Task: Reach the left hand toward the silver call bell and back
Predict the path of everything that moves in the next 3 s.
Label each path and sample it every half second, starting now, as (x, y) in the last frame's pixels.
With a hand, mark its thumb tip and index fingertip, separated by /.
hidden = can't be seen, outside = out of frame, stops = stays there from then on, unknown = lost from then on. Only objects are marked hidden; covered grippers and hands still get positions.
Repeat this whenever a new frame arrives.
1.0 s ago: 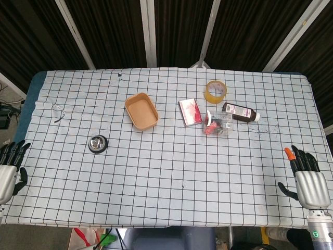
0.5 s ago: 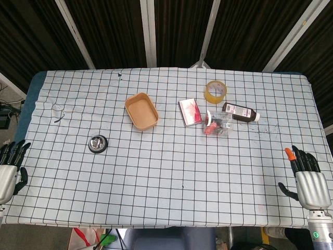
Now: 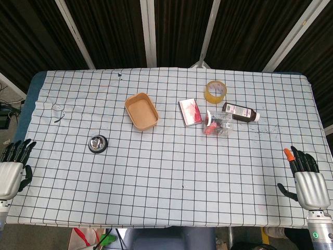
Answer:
left robot hand: (28, 166)/(36, 142) (61, 149)/(71, 130) (86, 141)/(96, 124) (101, 142)/(109, 127) (107, 141)/(111, 132) (100, 140)/(106, 129) (71, 139)/(81, 118)

